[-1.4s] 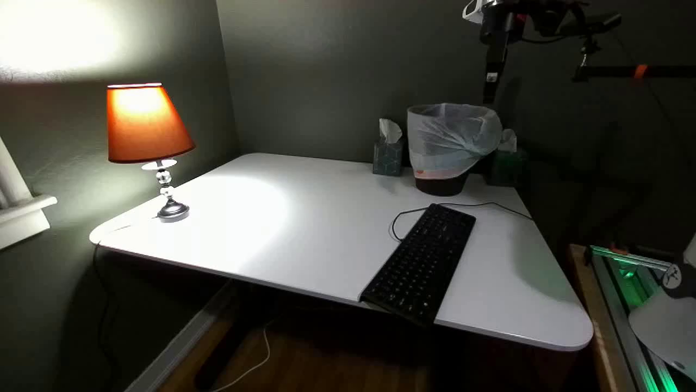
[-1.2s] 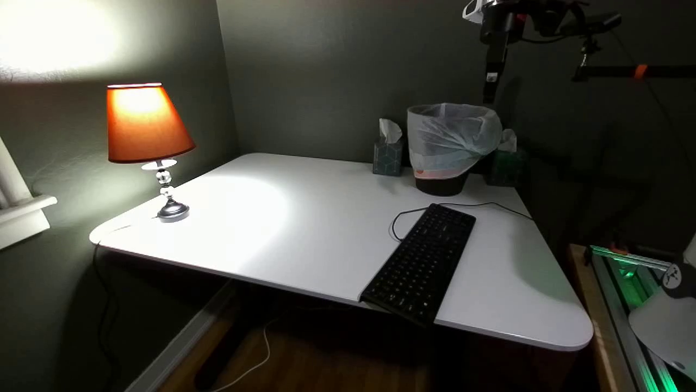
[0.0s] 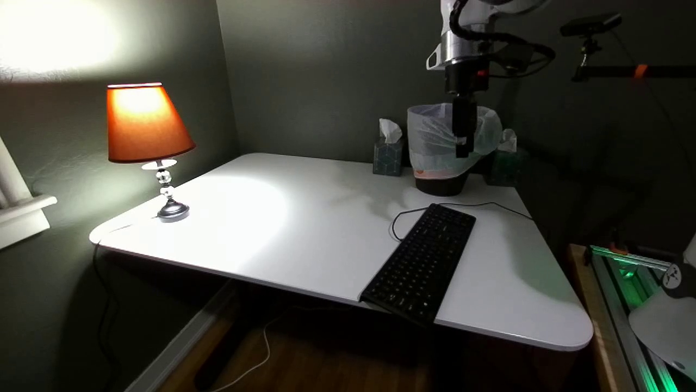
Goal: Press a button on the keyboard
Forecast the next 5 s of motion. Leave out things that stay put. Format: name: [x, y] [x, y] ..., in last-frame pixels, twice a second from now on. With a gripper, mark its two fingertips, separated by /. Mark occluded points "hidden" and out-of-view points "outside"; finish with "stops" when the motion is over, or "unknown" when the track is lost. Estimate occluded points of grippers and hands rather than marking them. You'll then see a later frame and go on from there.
gripper: [468, 152]/[464, 158] [453, 188]/[447, 202] [442, 212]/[435, 231] [441, 221]/[436, 242] [438, 226]/[432, 248] [422, 242]/[416, 260] [410, 260]/[408, 264] [400, 271]/[400, 272] [395, 282]/[395, 282] [389, 288]/[388, 289] [384, 292]/[384, 292]

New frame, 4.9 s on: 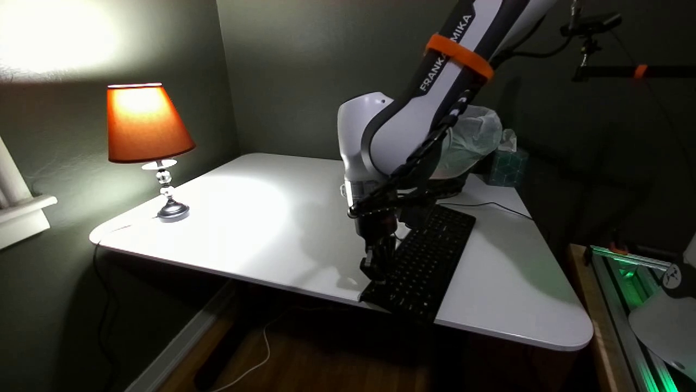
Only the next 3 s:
gripper: [385, 291]/[385, 291] [383, 293]/[383, 294] [383, 293]/[383, 294] [379, 292]/[379, 292] [377, 276]/[373, 285] [386, 240]/[372, 262] [399, 219]/[383, 245]

